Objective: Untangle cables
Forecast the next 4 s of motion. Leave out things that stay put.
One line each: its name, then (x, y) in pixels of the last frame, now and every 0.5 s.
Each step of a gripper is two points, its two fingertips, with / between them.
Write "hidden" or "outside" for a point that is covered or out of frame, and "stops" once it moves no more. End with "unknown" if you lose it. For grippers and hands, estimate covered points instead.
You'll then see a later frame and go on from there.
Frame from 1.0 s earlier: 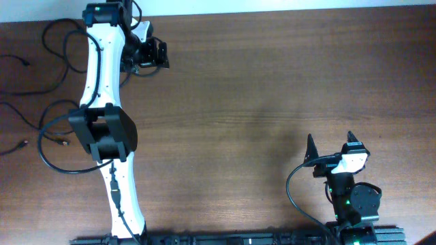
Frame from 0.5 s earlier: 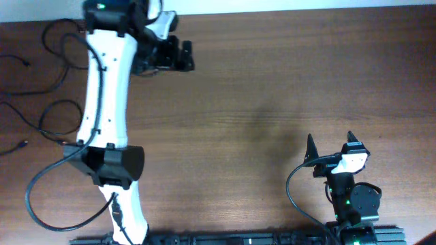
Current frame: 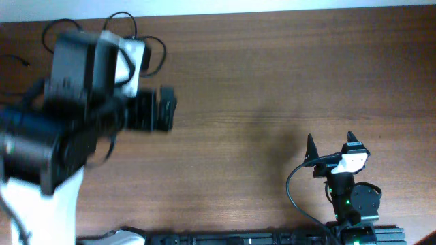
left gripper: (106, 91)/(173, 94) (115, 113)/(172, 120) (124, 135)/(171, 146) (124, 142)/(166, 151) (119, 140)/(159, 142) (113, 141)/(153, 140) stops

